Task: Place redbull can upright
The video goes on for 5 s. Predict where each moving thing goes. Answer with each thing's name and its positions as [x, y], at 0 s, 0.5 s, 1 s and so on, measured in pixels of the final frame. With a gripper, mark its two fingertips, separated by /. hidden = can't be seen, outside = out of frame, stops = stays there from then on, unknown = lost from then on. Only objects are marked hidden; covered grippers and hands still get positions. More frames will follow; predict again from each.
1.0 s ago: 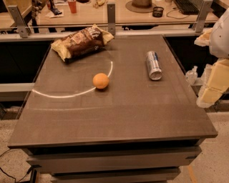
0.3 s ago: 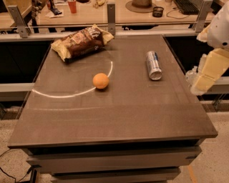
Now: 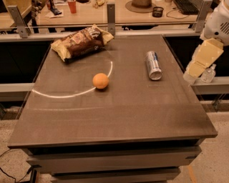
robot gripper with yellow fingers: [188, 80]/[203, 37] [175, 66]/[204, 37] [164, 58]/[204, 38] [154, 53]/[195, 38] [146, 51]/[186, 39] [140, 51]/[179, 42] [137, 55]/[176, 46] [139, 56]/[179, 47] [140, 59]/[180, 47] [137, 65]/[175, 53] [137, 69]/[173, 58]

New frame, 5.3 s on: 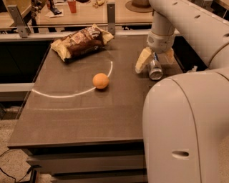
silver and blue Red Bull can: [154, 65] [155, 65] [155, 64] [160, 55] [157, 51] [154, 45] [166, 40] [165, 39] [164, 46] [162, 59] [161, 71]
robot gripper with yellow fingers: [138, 71]/[172, 61] [147, 71]/[167, 63] [149, 70]/[164, 63] [153, 62]/[165, 55] [150, 58]/[159, 50] [146, 52]/[152, 44] [156, 46]/[161, 39] [155, 46]/[160, 38] [154, 54]/[159, 45] [152, 66]/[157, 57] [152, 79]/[157, 70]

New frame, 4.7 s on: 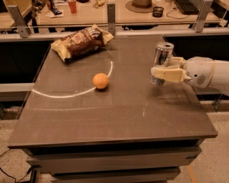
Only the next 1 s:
silver and blue Red Bull can: [161, 64] [161, 73] [161, 80]
robot gripper with yellow fingers: [152, 71]/[157, 63] [152, 81]/[156, 71] [153, 89]/[155, 77]

